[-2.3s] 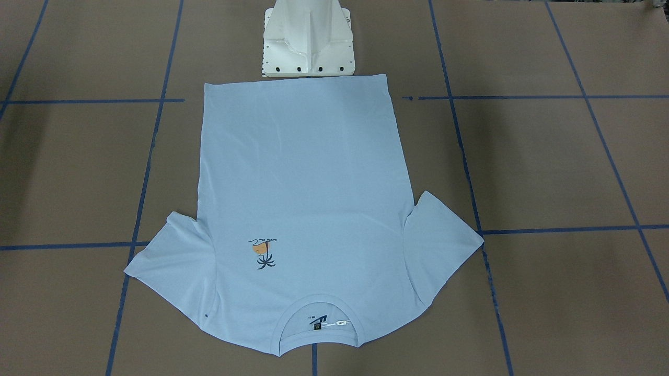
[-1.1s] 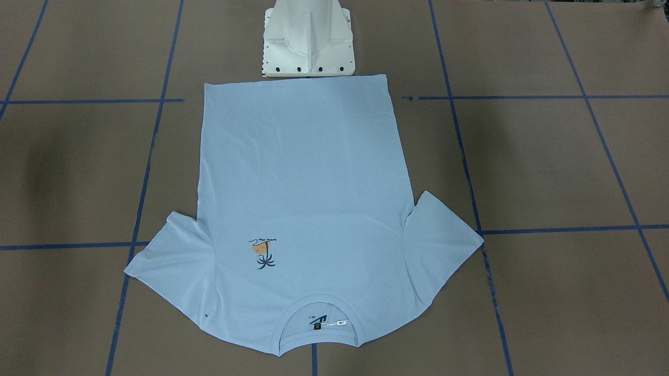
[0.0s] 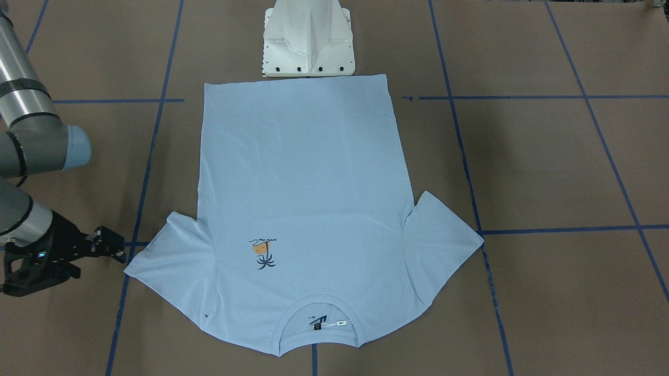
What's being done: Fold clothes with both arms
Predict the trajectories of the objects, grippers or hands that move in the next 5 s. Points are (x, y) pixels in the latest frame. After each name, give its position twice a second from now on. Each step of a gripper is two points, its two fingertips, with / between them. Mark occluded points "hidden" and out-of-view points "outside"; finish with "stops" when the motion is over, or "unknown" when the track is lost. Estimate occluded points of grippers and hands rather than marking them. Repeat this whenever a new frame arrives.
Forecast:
robot's left gripper: outside outside outside outside outside outside outside outside (644, 218)/(603, 213) (543, 237)/(506, 238) (503, 243)/(470, 247)
robot's right gripper: (144, 261)/(103, 274) (154, 262)/(114, 274) (151, 264)/(119, 273) (142, 270)/(142, 270) (175, 263)/(174, 263) (249, 263)/(248, 263) (280, 277)/(261, 282) (293, 268)/(253, 277) (278, 248)/(234, 255) (227, 232)/(180, 235) (202, 226)/(155, 230)

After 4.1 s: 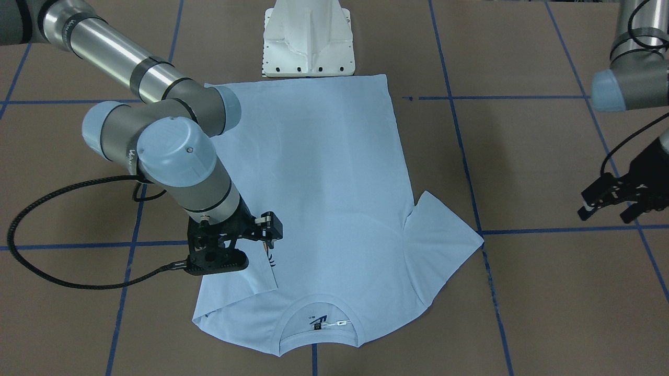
robot's left gripper: (624, 221)/(583, 217) (531, 240)/(495, 242) (501, 243)/(467, 247) (497, 246)/(466, 250) (493, 247)/(466, 250) (489, 245)/(465, 248) (480, 244)/(470, 246) (471, 239)/(471, 239) (423, 233)/(422, 234) (348, 239)/(347, 239) (359, 248)/(339, 253)
robot's right gripper: (271, 245)/(226, 250) (218, 229)/(171, 233) (202, 226)/(154, 230) (201, 225)/(154, 230) (201, 226)/(153, 230) (201, 226)/(154, 230) (201, 226)/(154, 230) (201, 226)/(153, 230) stops

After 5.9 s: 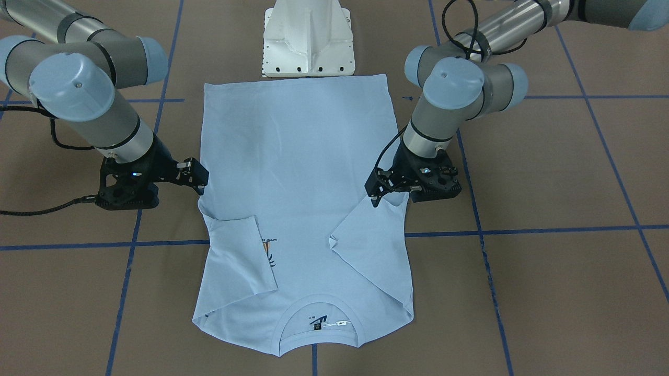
robot's left gripper: (421, 186)/(385, 188) (453, 133)/(418, 130) (453, 122)/(417, 118) (452, 119)/(416, 115) (452, 117)/(416, 112) (452, 117)/(416, 112) (452, 116)/(416, 112) (416, 93)/(386, 96) (395, 70)/(368, 78) stops
robot's right gripper: (203, 179)/(163, 182) (207, 126)/(173, 128) (223, 100)/(191, 99) (224, 92)/(193, 92) (221, 91)/(199, 90) (212, 90)/(210, 90) (215, 85)/(214, 85) stops

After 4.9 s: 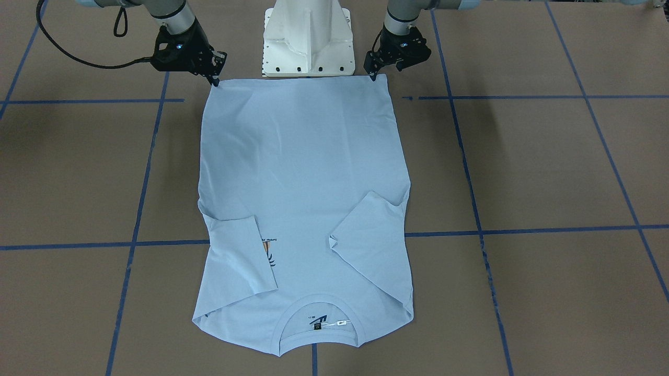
light blue T-shirt: (304, 213) (304, 213) (304, 213) (304, 213) (304, 213) (304, 212) (304, 211) (303, 202) (301, 184) (299, 167) (298, 175)
robot's left gripper: (397, 72)/(372, 81) (397, 73)/(373, 82) (395, 75)/(372, 83) (393, 76)/(370, 84) (392, 78)/(371, 86) (383, 82)/(379, 84) (382, 74)/(381, 74) (380, 54)/(380, 54) (382, 28)/(381, 28) (378, 28)/(377, 28) (393, 68)/(392, 68)
robot's right gripper: (217, 85)/(216, 85) (216, 86)/(215, 86) (214, 87)/(214, 86) (214, 87)/(213, 87) (214, 87)/(213, 87) (214, 87)/(213, 87) (212, 85)/(212, 85) (208, 55)/(207, 55) (202, 16)/(201, 16) (202, 34)/(201, 34) (194, 84)/(193, 84)

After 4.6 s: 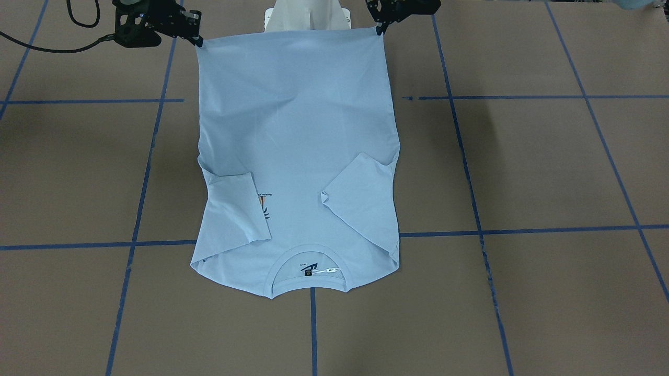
light blue T-shirt: (298, 162) (298, 180) (299, 199) (300, 209) (301, 214) (302, 218) stops
robot's left gripper: (379, 36)/(379, 36) (399, 82)/(398, 82) (405, 133)/(404, 133) (415, 187)/(414, 187) (430, 232)/(430, 232) (429, 244)/(428, 245) (423, 249)/(422, 249) (424, 249)/(419, 251) (439, 242)/(411, 251) (442, 223)/(406, 234) (442, 218)/(405, 229)
robot's right gripper: (201, 45)/(200, 45) (190, 100)/(189, 100) (195, 159)/(195, 159) (189, 206)/(188, 206) (188, 250)/(187, 250) (189, 264)/(189, 263) (193, 266)/(192, 265) (206, 265)/(193, 261) (214, 246)/(180, 240) (216, 184)/(183, 183) (216, 167)/(185, 166)

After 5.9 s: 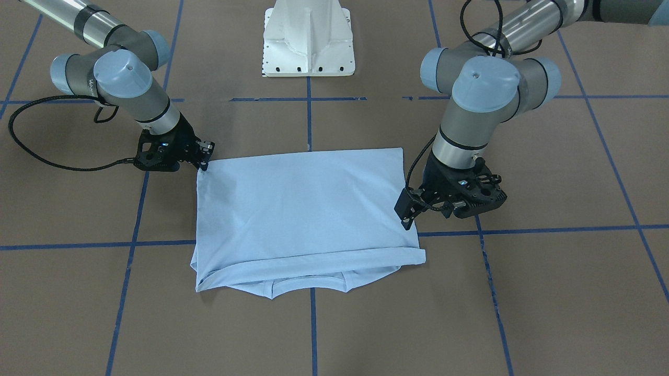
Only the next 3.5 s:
light blue T-shirt: (302, 220) (279, 188) (258, 157) (253, 147) (248, 138) stops
robot's left gripper: (443, 217)/(406, 227) (444, 215)/(408, 226) (438, 210)/(403, 221) (427, 198)/(392, 208) (393, 151)/(363, 160) (367, 121)/(343, 135) stops
robot's right gripper: (207, 168)/(201, 168) (198, 137)/(198, 137) (198, 67)/(197, 67) (211, 38)/(201, 40) (223, 64)/(192, 70) (222, 98)/(190, 103) (224, 107)/(192, 111) (224, 107)/(192, 112)

